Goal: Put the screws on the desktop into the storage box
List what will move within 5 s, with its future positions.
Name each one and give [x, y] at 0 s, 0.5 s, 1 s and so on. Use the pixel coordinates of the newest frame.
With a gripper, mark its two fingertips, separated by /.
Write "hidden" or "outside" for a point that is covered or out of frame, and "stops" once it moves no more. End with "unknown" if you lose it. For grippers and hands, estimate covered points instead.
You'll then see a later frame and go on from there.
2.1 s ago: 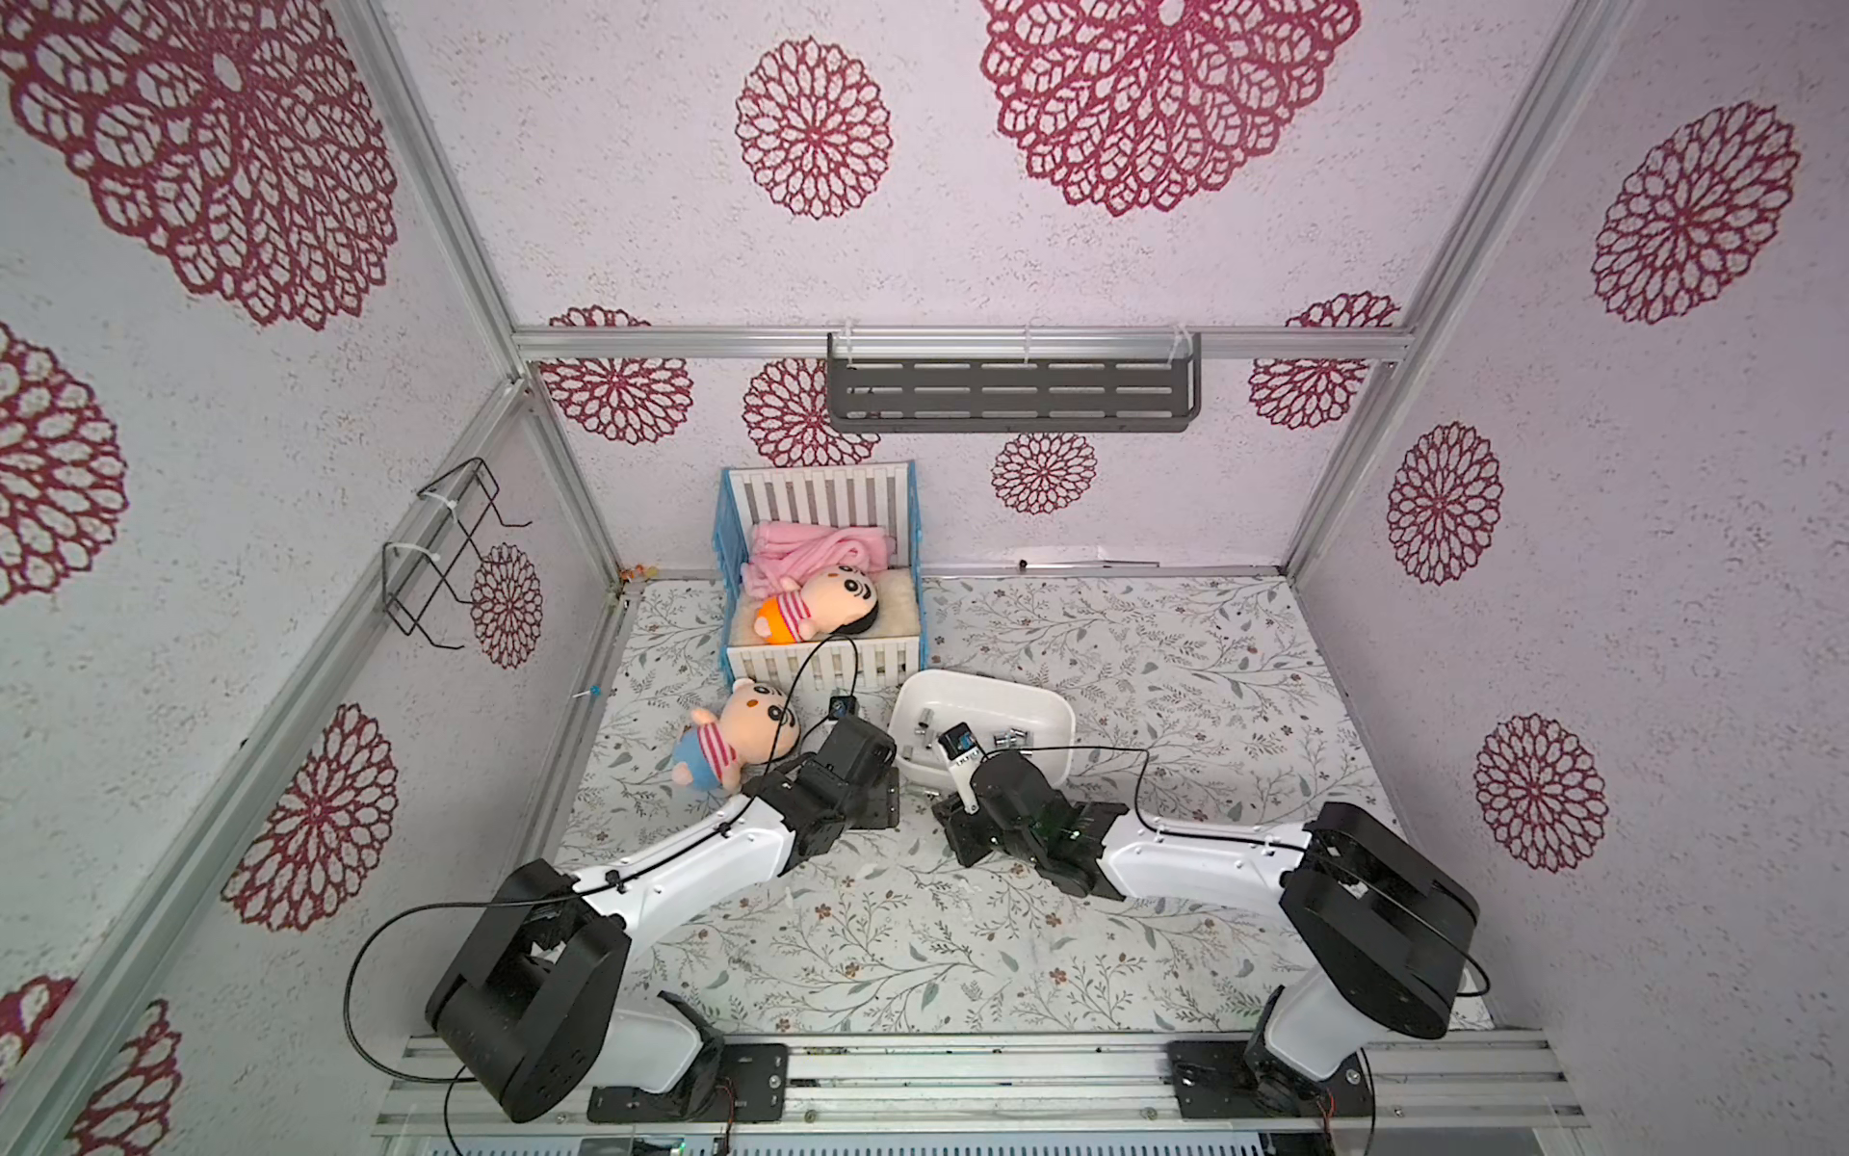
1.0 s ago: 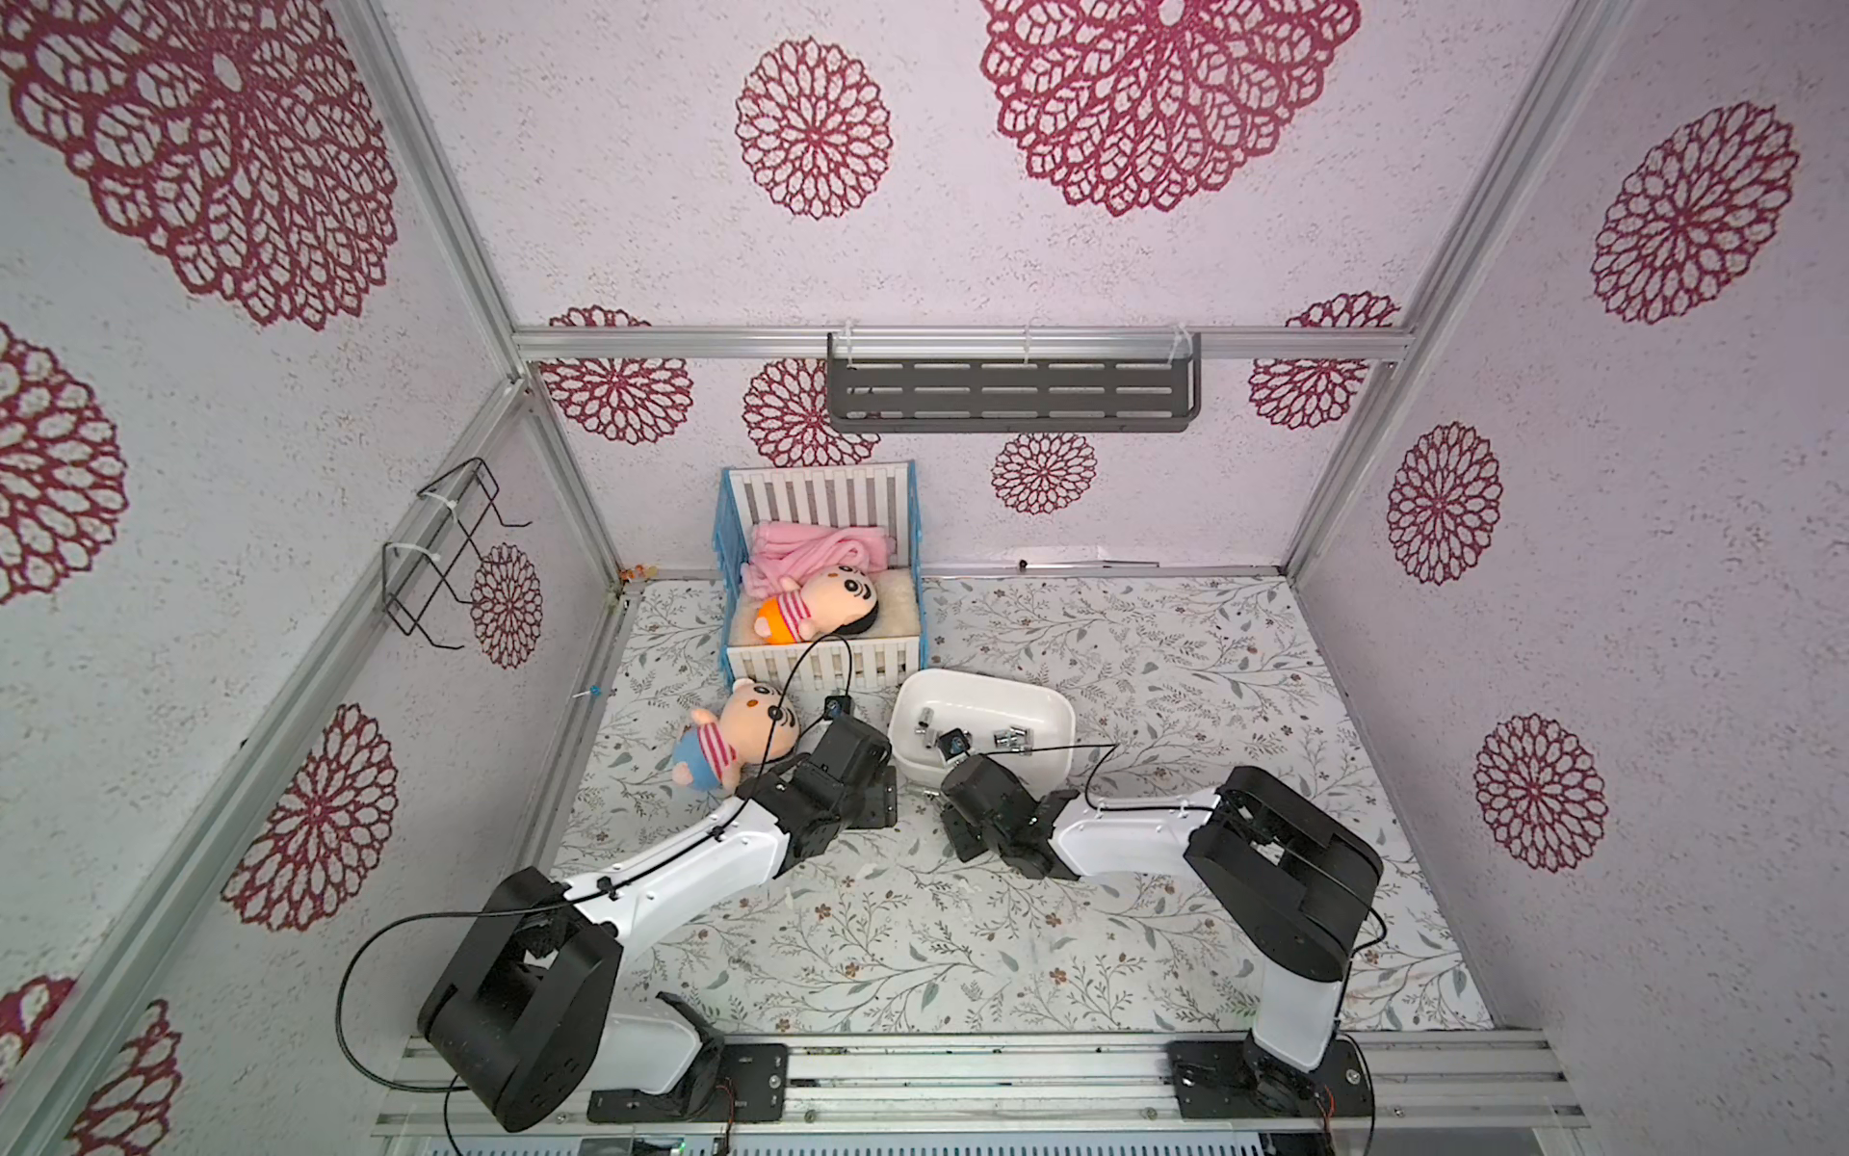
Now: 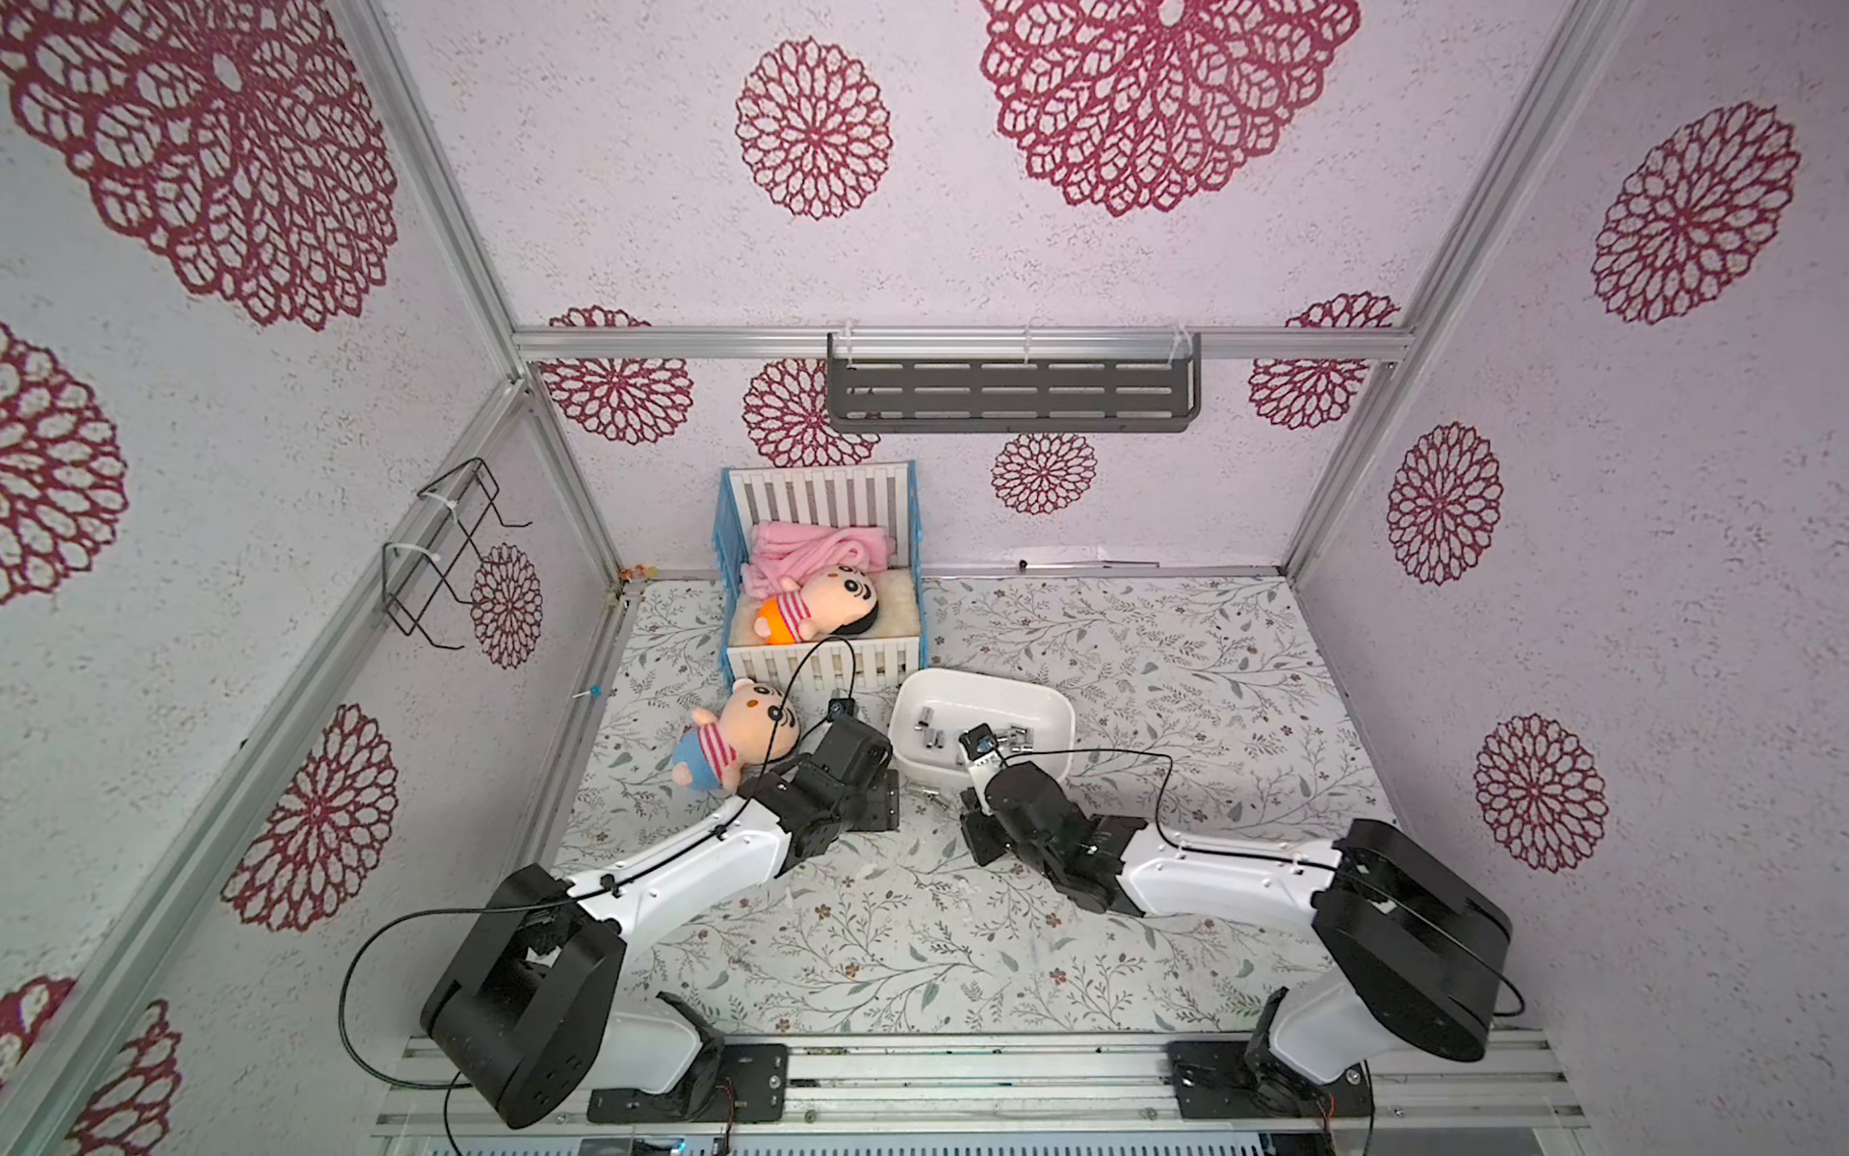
robot's right gripper: [963, 796]/[969, 793] [960, 785]/[982, 773] [989, 843]/[1023, 825] [983, 843]/[1013, 829] [987, 831]/[1004, 824] [985, 832]/[1005, 823] [973, 823]/[997, 813] [971, 813]/[987, 807] [974, 820]/[982, 816] [978, 795]/[986, 791] [993, 725]/[1008, 723]

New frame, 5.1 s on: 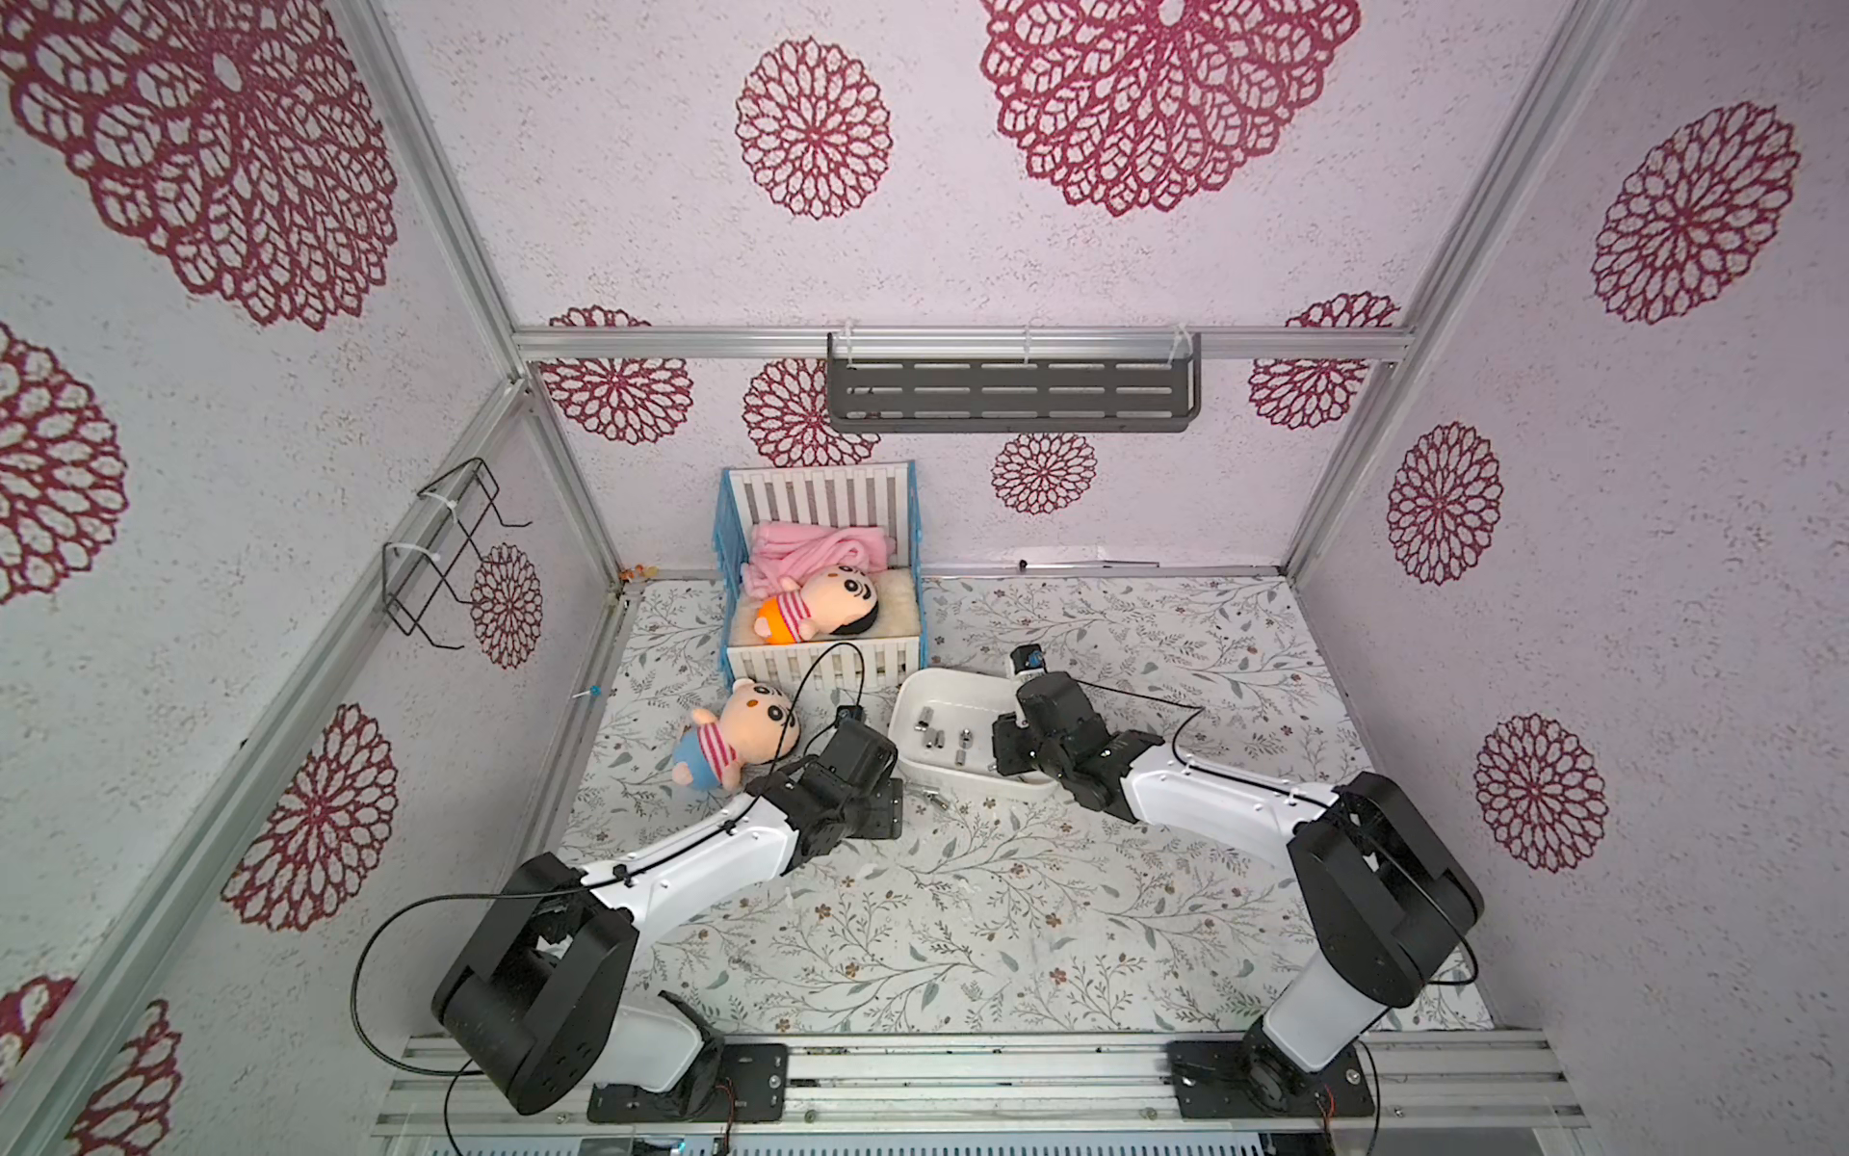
robot's left gripper: [840, 803]/[895, 804] [837, 800]/[892, 802] [835, 799]/[891, 800] [833, 794]/[890, 795] [833, 794]/[890, 795] [833, 794]/[890, 795] [833, 794]/[890, 795] [833, 795]/[890, 797] [832, 797]/[889, 799] [801, 784]/[860, 780] [803, 787]/[862, 782]
robot's right gripper: [993, 729]/[1009, 726] [936, 813]/[959, 798] [939, 842]/[965, 824] [941, 815]/[968, 801] [934, 803]/[956, 790] [937, 801]/[951, 794] [959, 822]/[970, 816] [1022, 715]/[1035, 713] [1013, 731]/[1038, 727] [928, 794]/[949, 781] [911, 805]/[927, 795]

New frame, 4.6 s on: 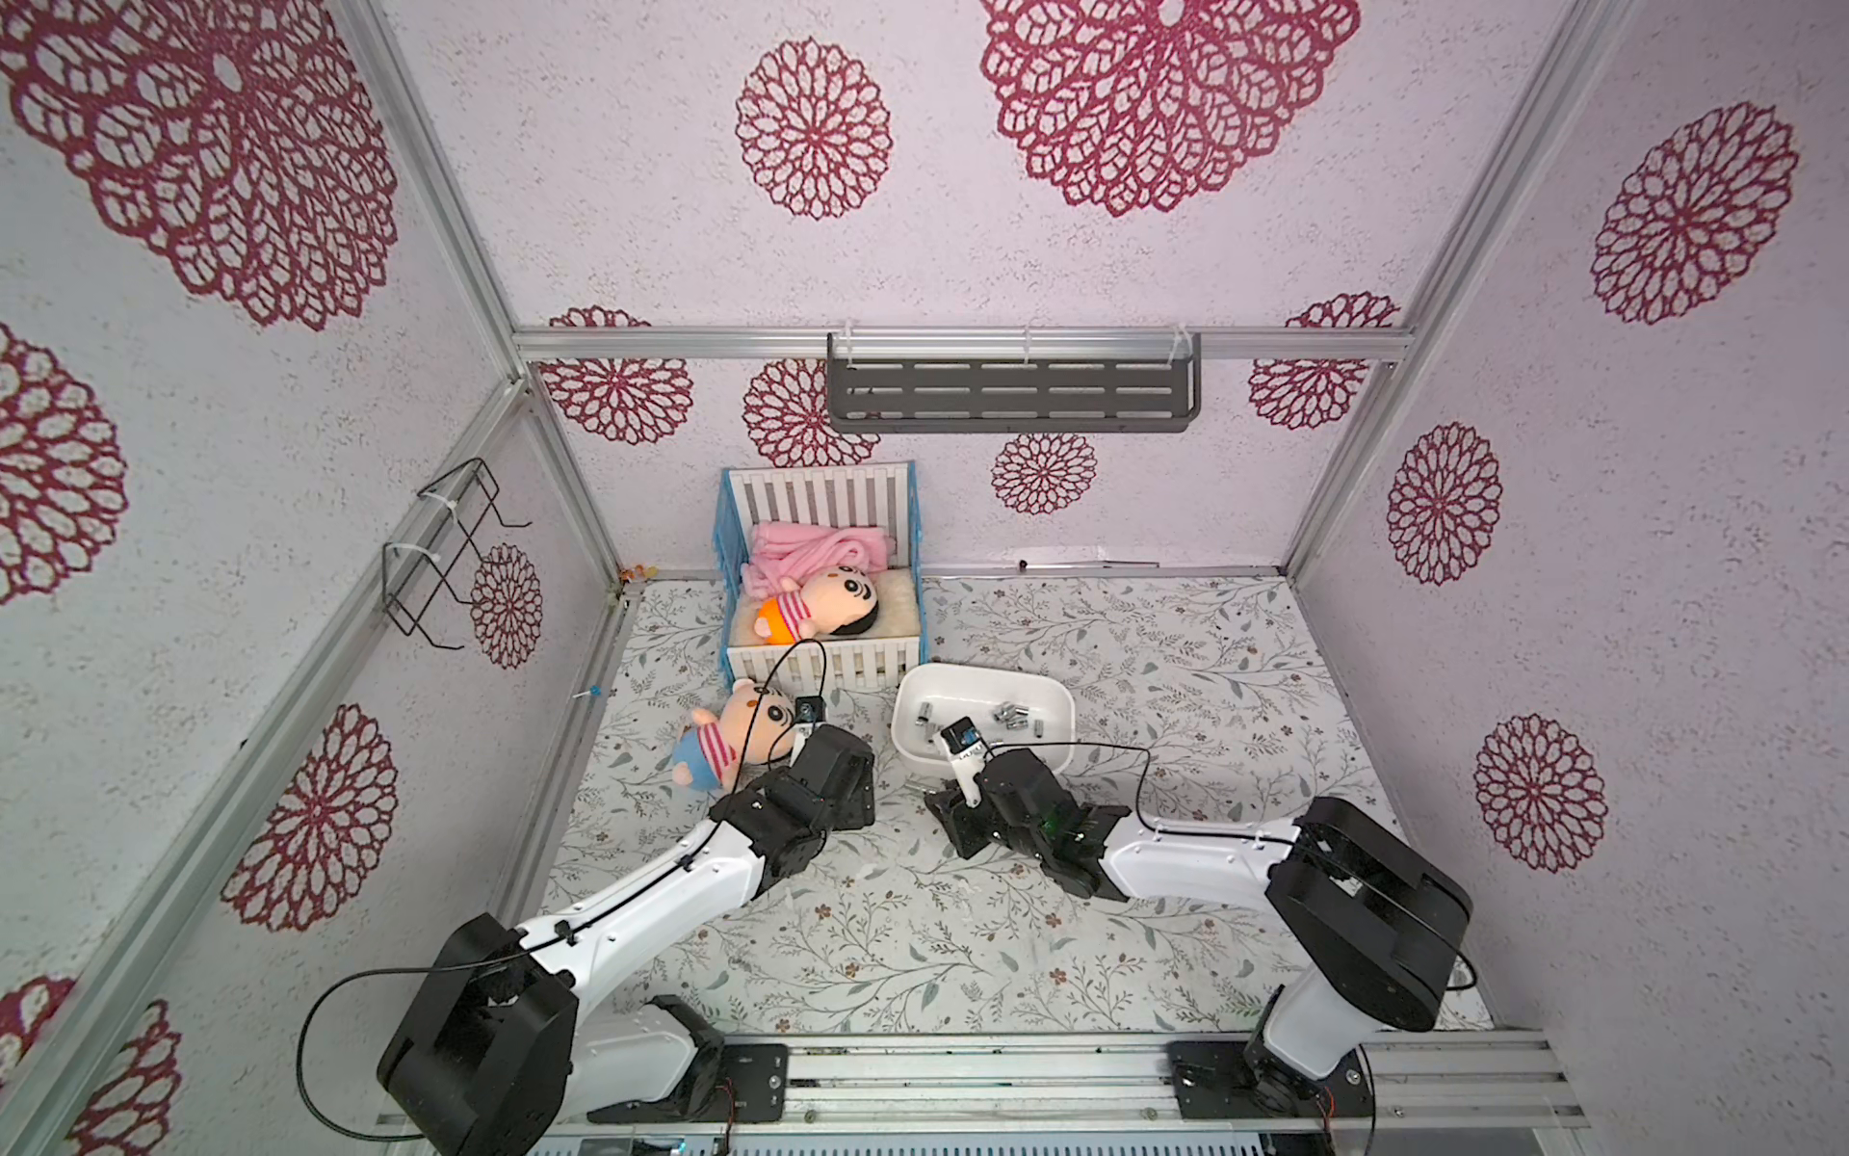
robot's left gripper: [800, 784]/[859, 779] [804, 787]/[863, 783] [807, 789]/[866, 785] [808, 791]/[867, 788] [809, 792]/[868, 789] [822, 799]/[887, 800] [831, 800]/[902, 804] [824, 791]/[895, 796] [799, 785]/[871, 781] stops
robot's right gripper: [925, 802]/[944, 789] [916, 803]/[932, 794] [918, 797]/[933, 788] [918, 793]/[928, 788] [920, 796]/[926, 793] [961, 752]/[967, 749] [1016, 730]/[1030, 727] [973, 755]/[998, 746] [919, 813]/[942, 794] [926, 816]/[951, 798] [921, 793]/[950, 777]

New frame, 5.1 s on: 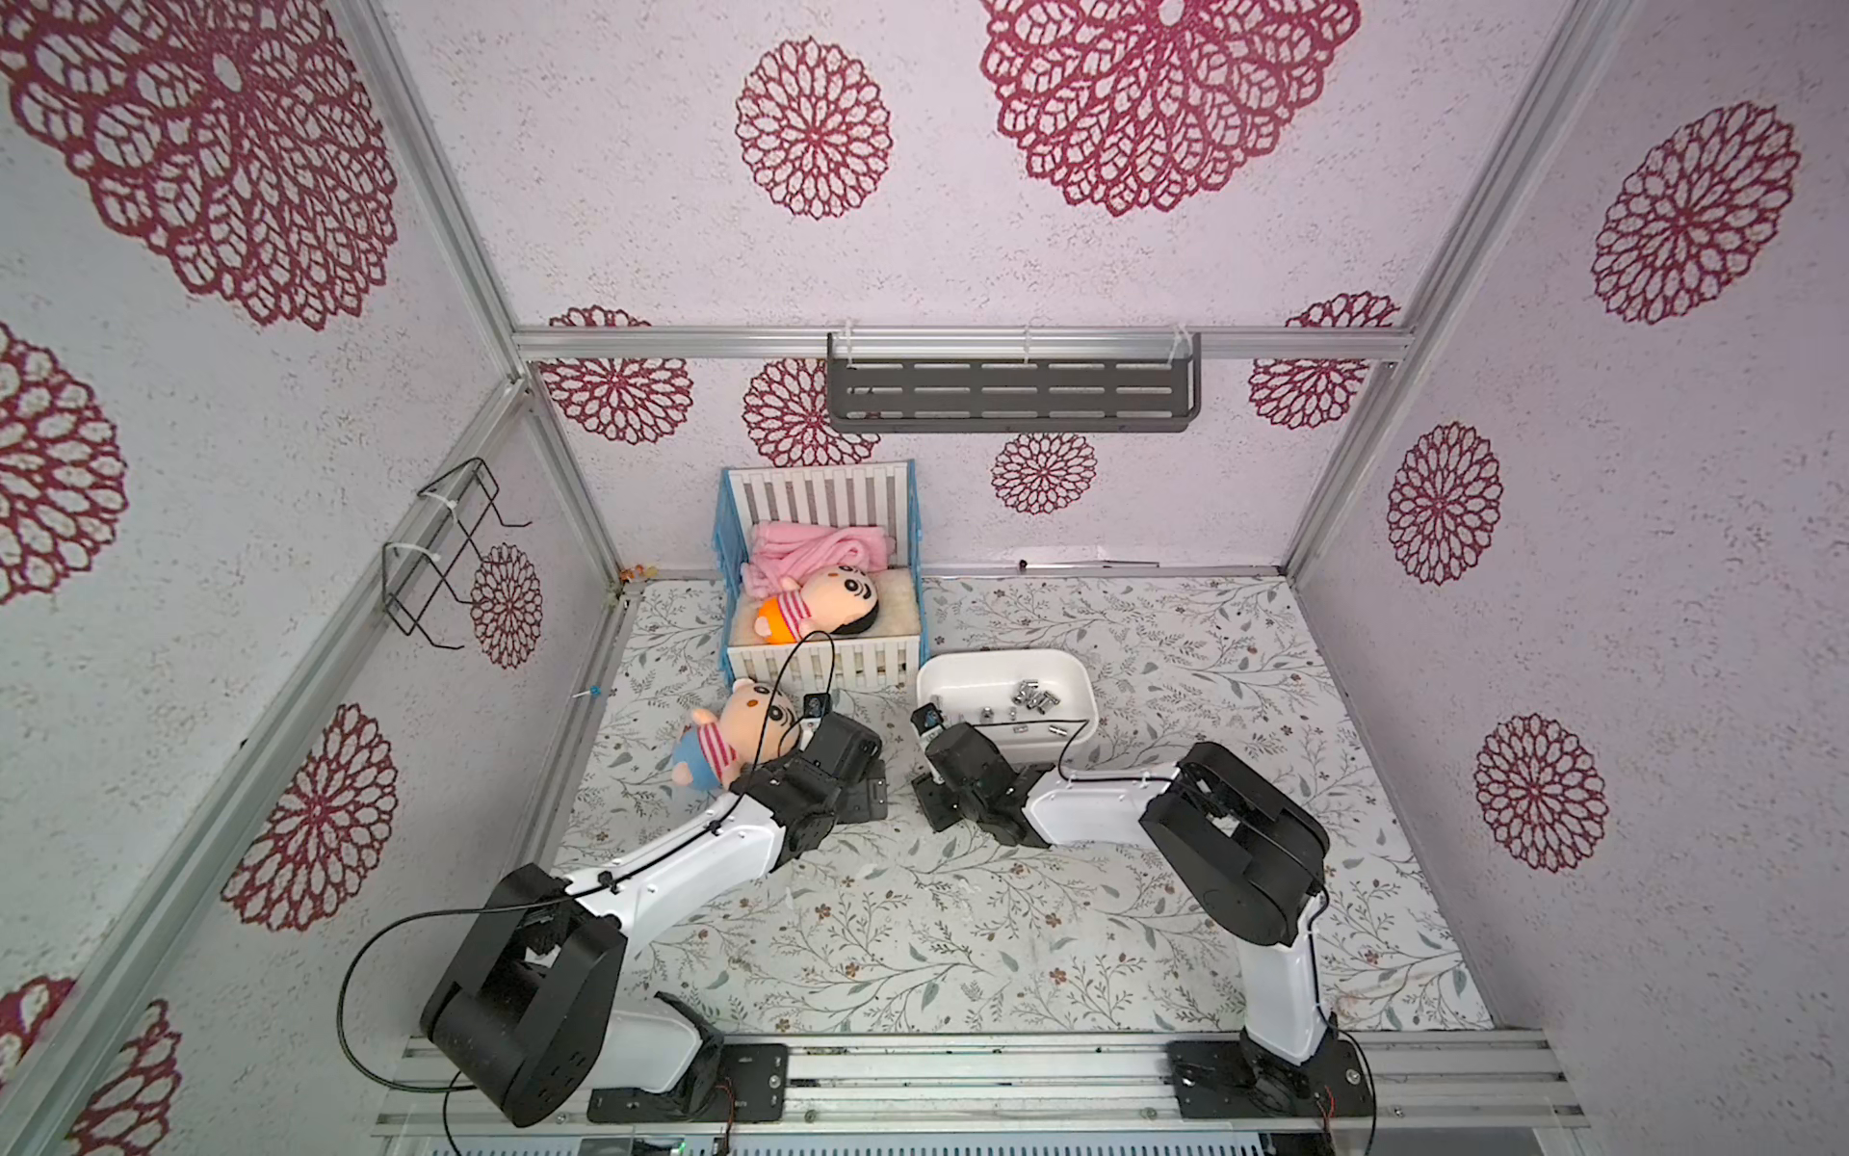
robot's left gripper: [798, 788]/[870, 781] [798, 788]/[870, 781] [817, 787]/[887, 784] [848, 784]/[916, 789] [847, 780]/[918, 788] [816, 762]/[890, 770] [741, 695]/[827, 680] [630, 725]/[708, 693] [640, 752]/[714, 730] [628, 730]/[701, 708] [620, 730]/[691, 704]
robot's right gripper: [918, 788]/[946, 773] [914, 789]/[923, 784] [950, 794]/[957, 789] [1014, 714]/[1021, 712] [1002, 728]/[1047, 720] [1033, 702]/[1098, 696] [1137, 694]/[1215, 700] [1189, 713]/[1270, 728] [1185, 728]/[1265, 739] [1182, 722]/[1259, 728] [1173, 712]/[1248, 715]

